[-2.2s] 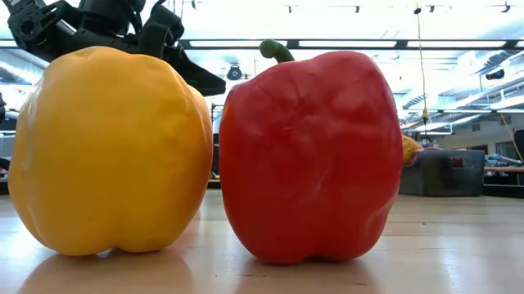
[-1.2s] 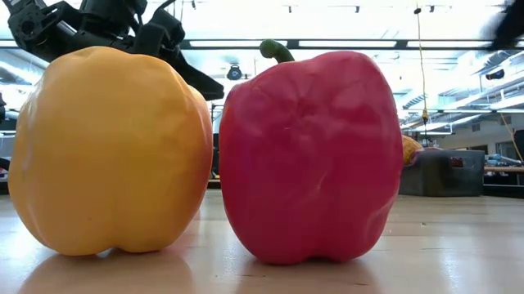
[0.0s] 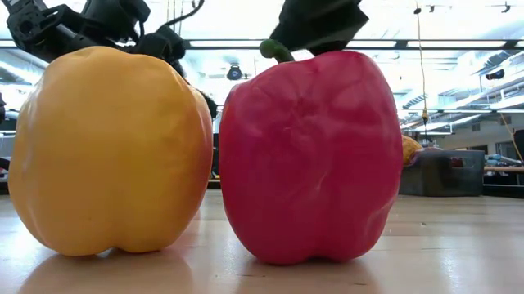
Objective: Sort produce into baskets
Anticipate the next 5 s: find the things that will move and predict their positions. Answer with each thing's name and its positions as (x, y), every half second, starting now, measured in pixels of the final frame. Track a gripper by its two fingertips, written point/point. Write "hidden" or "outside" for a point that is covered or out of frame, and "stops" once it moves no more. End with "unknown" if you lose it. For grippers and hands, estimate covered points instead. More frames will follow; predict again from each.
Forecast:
red bell pepper: (310, 156) (337, 153) (356, 150) hidden hidden hidden hidden hidden hidden hidden hidden
robot's left gripper: (217, 111)/(218, 104) (208, 119)/(208, 109) (206, 116)/(204, 106) (208, 109)/(206, 99) (208, 106)/(206, 96) (209, 104)/(207, 93) (208, 106)/(206, 95) (187, 81)/(178, 65) (122, 71)/(99, 50) (168, 113)/(143, 101) (177, 152)/(160, 155)
robot's right gripper: (301, 12)/(282, 46) (283, 58)/(270, 76) (363, 10)/(358, 17) outside outside outside outside outside outside outside outside/(349, 4)

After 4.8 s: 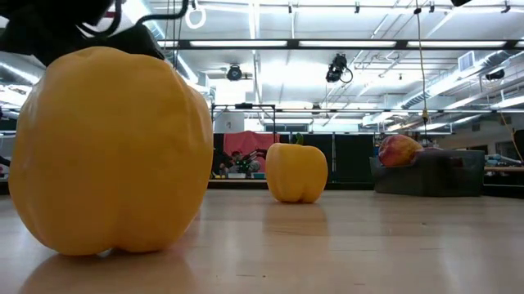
red bell pepper: hidden (174, 165) (195, 108) (209, 66) (208, 60) (206, 62) (264, 64) (480, 3) hidden hidden hidden
robot's left gripper: (176, 142)/(161, 144) (180, 164)/(159, 164) (213, 108)/(190, 88) (216, 77)/(187, 47) (216, 73)/(183, 41) (216, 76)/(182, 40) (224, 89)/(192, 54) (211, 121)/(186, 90) (207, 127)/(186, 93) (205, 128)/(184, 90) (220, 111)/(198, 84)
robot's right gripper: outside (299, 22)/(320, 44) (245, 62)/(271, 87) (250, 30)/(273, 61) (237, 24)/(252, 45) (239, 32)/(242, 36) (280, 19)/(282, 23) outside outside outside outside

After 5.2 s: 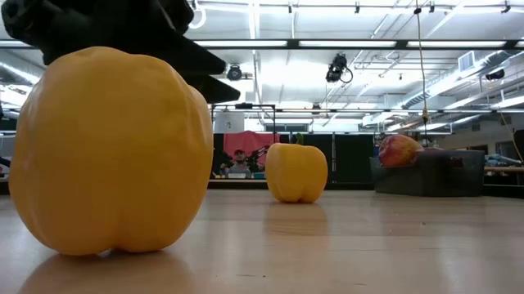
yellow bell pepper: (296, 172) (296, 172) (296, 172) (296, 172) (296, 172) (295, 172) (295, 172) (299, 172) (279, 164) (252, 130) (228, 118)
robot's left gripper: (239, 93)/(226, 66) (243, 131)/(246, 121) (248, 139)/(250, 136) (289, 121)/(291, 115) (301, 138)/(303, 137) (299, 141)/(301, 142) (301, 138)/(303, 137) (307, 146)/(308, 145) (297, 138)/(297, 138) (270, 91)/(270, 91) (214, 95)/(214, 95)
robot's right gripper: outside (344, 31)/(357, 41) (308, 113)/(317, 110) (317, 80)/(326, 78) (328, 67)/(335, 65) (327, 64)/(334, 62) (327, 64)/(334, 62) (327, 63)/(333, 61) (329, 60)/(333, 59) (340, 69)/(341, 68) (358, 99)/(358, 98)

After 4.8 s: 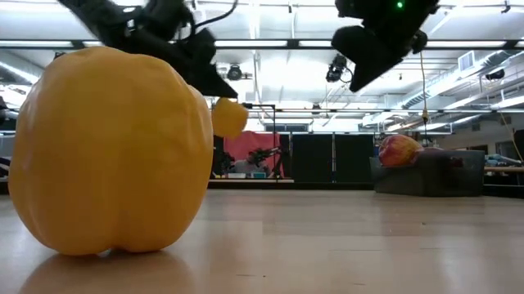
yellow bell pepper: (111, 151) (111, 151) (111, 151) (111, 151) (111, 151) (111, 151) (111, 151) (111, 151) (97, 150) stops
robot's left gripper: (238, 94)/(239, 94) (186, 103)/(186, 103) (159, 123)/(160, 123) (144, 128)/(150, 127) (191, 89)/(192, 82) (189, 73)/(187, 66) (155, 101)/(149, 92) (169, 115)/(152, 98) (166, 53)/(122, 13) (129, 28)/outside (115, 26)/outside
robot's right gripper: (353, 90)/(353, 90) (358, 103)/(358, 103) (363, 112)/(364, 111) (350, 116)/(352, 115) (319, 95)/(324, 96) (314, 63)/(318, 67) (273, 40)/(276, 47) (241, 60)/(247, 64) (244, 56)/(249, 62) (239, 66)/(244, 70) (241, 70)/(245, 74)

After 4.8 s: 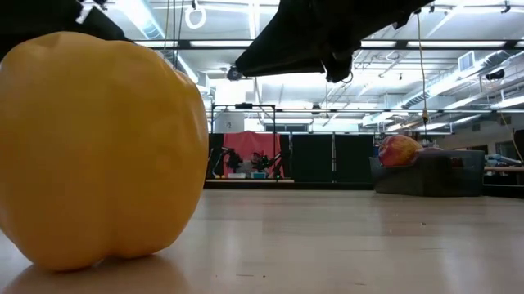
yellow bell pepper: (96, 150) (96, 150) (104, 152) (161, 130) (163, 109) (143, 116) (148, 153) (155, 171) (157, 172) stops
robot's left gripper: (141, 52)/(94, 13) (115, 50)/(67, 13) (154, 67)/(112, 35) (195, 100)/(193, 98) (174, 83)/(175, 83) (149, 91)/(150, 91) (151, 120)/(154, 120) (161, 115)/(172, 112) (185, 73)/(188, 65) (193, 45)/(193, 37) (161, 34)/(159, 25)
robot's right gripper: (239, 67)/(244, 71) (239, 69)/(244, 74) (238, 69)/(243, 73) (240, 72)/(244, 76) (273, 128)/(276, 128) (254, 114)/(258, 116) (247, 108)/(252, 110) (255, 107)/(261, 108) (249, 71)/(249, 72) (254, 12)/(254, 12) outside

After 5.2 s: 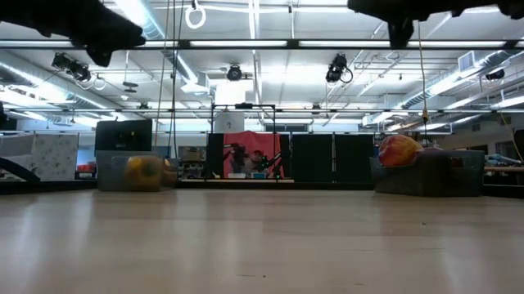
robot's left gripper: (147, 38)/(144, 29) (147, 66)/(145, 59) (150, 78)/(150, 72) (152, 62)/(152, 55) (152, 58)/(152, 52) (147, 63)/(146, 57) (135, 71)/(134, 65) (138, 81)/(136, 75) (136, 82)/(133, 76) (133, 73)/(125, 66) (132, 76)/(124, 69)
robot's right gripper: (346, 2)/(346, 3) (370, 13)/(369, 13) (385, 65)/(385, 66) (395, 38)/(395, 39) (404, 24)/(403, 25) (418, 29)/(417, 30) (422, 36)/(421, 38) (421, 53)/(419, 55) (416, 62)/(416, 63) (421, 57)/(420, 58) (421, 57)/(419, 58)

